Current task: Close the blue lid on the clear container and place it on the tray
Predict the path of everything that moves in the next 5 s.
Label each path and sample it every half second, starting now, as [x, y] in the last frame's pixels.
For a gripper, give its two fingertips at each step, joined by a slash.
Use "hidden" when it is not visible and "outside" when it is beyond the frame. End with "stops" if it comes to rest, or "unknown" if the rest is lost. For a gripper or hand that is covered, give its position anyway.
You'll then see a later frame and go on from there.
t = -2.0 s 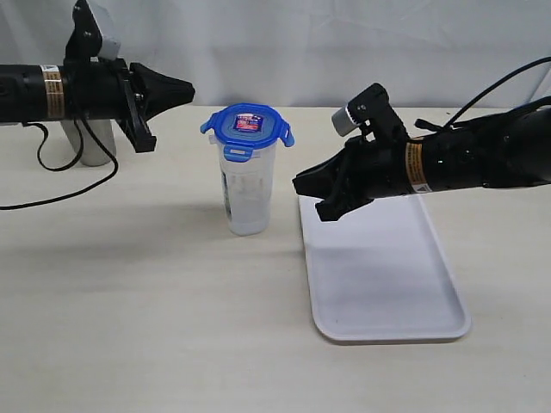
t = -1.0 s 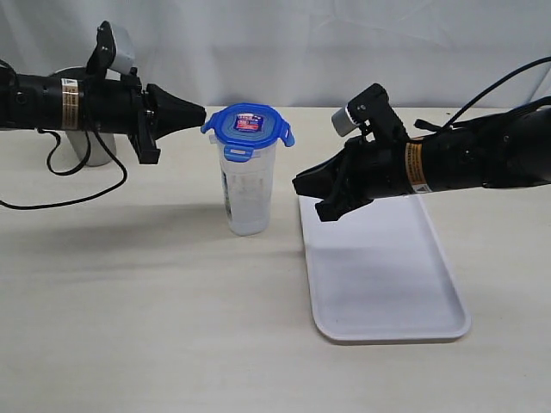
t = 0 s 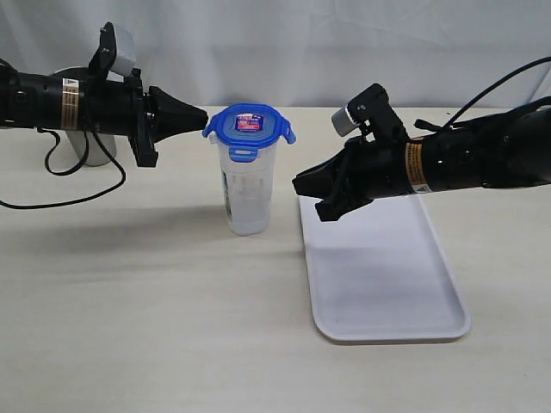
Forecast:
robot's left gripper: [208, 120]/[208, 120] [207, 126]/[207, 126] [203, 116]/[203, 116] [208, 119]/[208, 119] [208, 126]/[208, 126] [209, 130]/[209, 130] [195, 127]/[195, 127] [195, 127]/[195, 127] stops
robot's right gripper: [295, 183]/[297, 182] [295, 183]/[297, 182] [295, 183]/[297, 182] [295, 184]/[297, 183] [295, 184]/[297, 183] [295, 184]/[297, 183] [295, 143]/[297, 142] [284, 87]/[286, 85] [392, 17]/[396, 15] [289, 67]/[292, 66] [256, 112]/[259, 111]

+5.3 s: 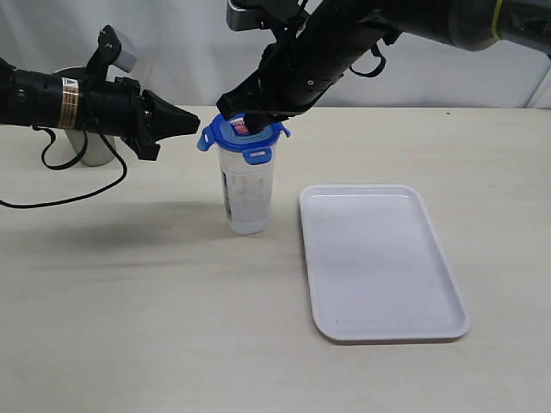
robot's left gripper: [199, 125]/[199, 125] [199, 125]/[199, 125] [193, 115]/[193, 115] [166, 126]/[166, 126] [187, 174]/[203, 200] [234, 158]/[259, 207] [264, 149]/[287, 199] [264, 149]/[287, 199] [254, 155]/[279, 202] [259, 150]/[282, 197] [264, 157]/[281, 195]
robot's right gripper: [250, 125]/[253, 124] [250, 127]/[252, 126] [250, 128]/[253, 127] [250, 128]/[253, 127] [250, 128]/[253, 127] [251, 130]/[253, 129] [251, 132]/[253, 130] stops

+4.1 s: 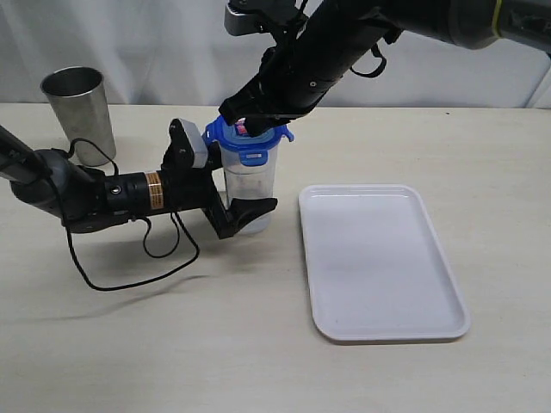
clear plastic container: [250, 176] [248, 177] [247, 178] [245, 179] [244, 178] [242, 178] [232, 174] [235, 175] stops
blue snap-lock lid: [248, 132] [246, 133] [244, 133] [242, 133] [240, 132] [237, 132] [224, 129] [228, 129] stops
robot's left gripper: [253, 156]/[278, 203] [261, 152]/[281, 192] [264, 159]/[281, 196] [257, 160]/[275, 190] [257, 160]/[275, 191] [257, 160]/[274, 192] [251, 158]/[268, 188] [252, 160]/[270, 191] stops
robot's right gripper: [251, 133]/[254, 132] [251, 135]/[254, 134] [248, 132]/[255, 130] [259, 78]/[293, 72] [254, 120]/[286, 119] [248, 134]/[277, 134] [234, 142]/[257, 145] [233, 136]/[265, 139] [249, 98]/[276, 83] [237, 139]/[245, 104] [248, 162]/[253, 128]

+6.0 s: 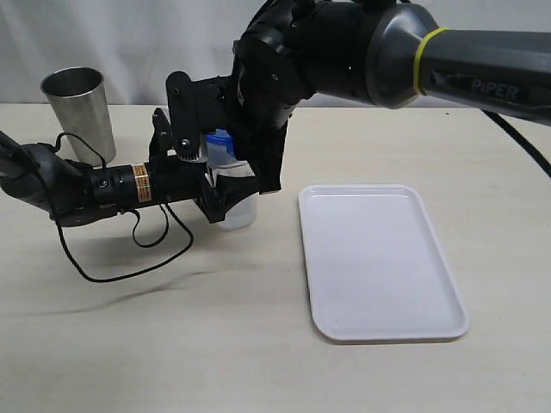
clear plastic container: [232, 170] [223, 173] [221, 177] [229, 183] [232, 186] [231, 191] [229, 188] [227, 178] [226, 180] [225, 185] [237, 179]
blue snap-lock lid: [228, 127] [223, 143] [224, 163] [234, 180] [238, 186] [237, 197] [237, 185] [237, 154] [241, 149] [246, 150] [263, 151]
robot's left gripper: [250, 157]/[269, 186] [239, 148]/[253, 189] [244, 161]/[250, 209] [264, 177]/[264, 227] [263, 177]/[263, 227] [263, 178]/[262, 230] [258, 171]/[261, 224] [246, 165]/[254, 207] [244, 165]/[253, 204] [241, 171]/[248, 209] [249, 171]/[258, 210]
robot's right gripper: [249, 172]/[243, 141] [240, 184]/[242, 145] [194, 135]/[213, 93] [233, 163]/[238, 130] [235, 180]/[242, 157] [233, 198]/[240, 177] [236, 176]/[245, 156] [267, 125]/[282, 108] [234, 144]/[245, 139] [268, 153]/[274, 150] [243, 115]/[273, 106]

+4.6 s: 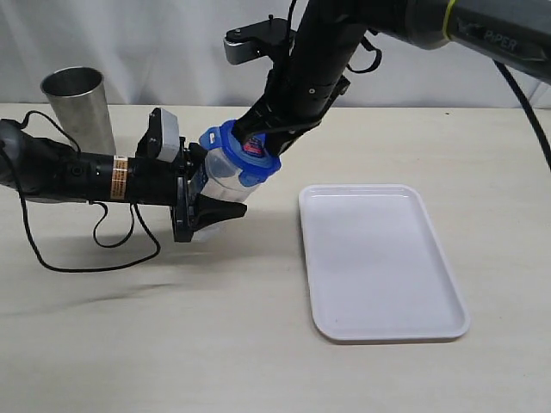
clear plastic container: [225, 186] [237, 179] [237, 179] [235, 178] [231, 176] [233, 177] [241, 171] [245, 160] [262, 158] [298, 164] [330, 179]
blue snap-lock lid: [247, 151] [264, 151] [264, 150] [262, 147] [257, 142] [259, 143] [262, 135] [263, 119] [280, 113] [337, 137] [381, 178]
robot's left gripper: [241, 171]/[248, 210] [248, 171]/[258, 209] [248, 171]/[258, 208] [246, 169]/[258, 206] [242, 165]/[255, 200] [241, 164]/[255, 199] [257, 166]/[265, 206] [258, 144]/[271, 181] [278, 148]/[293, 181] [305, 128]/[323, 169] [344, 161]/[339, 215]
robot's right gripper: [269, 154]/[275, 151] [227, 101]/[262, 93] [224, 134]/[259, 121] [227, 148]/[251, 137] [222, 146]/[240, 133] [225, 143]/[241, 128] [228, 75]/[239, 66] outside outside outside outside

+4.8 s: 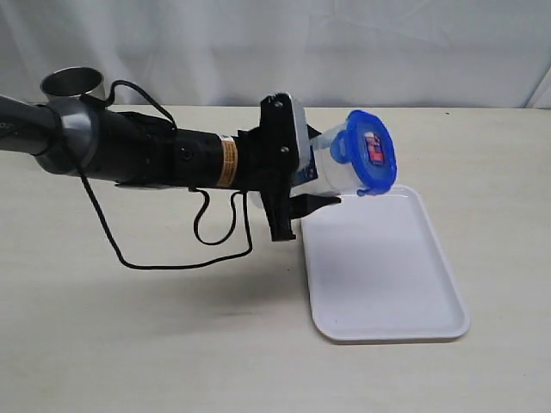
clear plastic container: [320, 167] [344, 196] [347, 177] [350, 168] [348, 178] [345, 177] [350, 125] [390, 156] [394, 198] [383, 211] [382, 213]
blue snap-lock lid: [371, 152] [397, 216] [389, 221] [392, 213] [389, 224] [380, 208] [383, 77] [412, 97] [410, 145] [400, 160] [399, 161]
robot's left gripper: [332, 144]/[339, 197] [364, 166]/[347, 217] [375, 153]/[339, 188] [384, 146]/[347, 177] [363, 125]/[379, 180] [385, 169]/[346, 201] [346, 110]/[378, 151] [409, 131]/[438, 170] [408, 182]/[433, 216] [393, 190]/[416, 224] [395, 192]/[416, 227]
robot's right gripper: outside outside outside outside outside outside outside outside outside [494, 132]/[498, 132] [458, 138]/[461, 138]

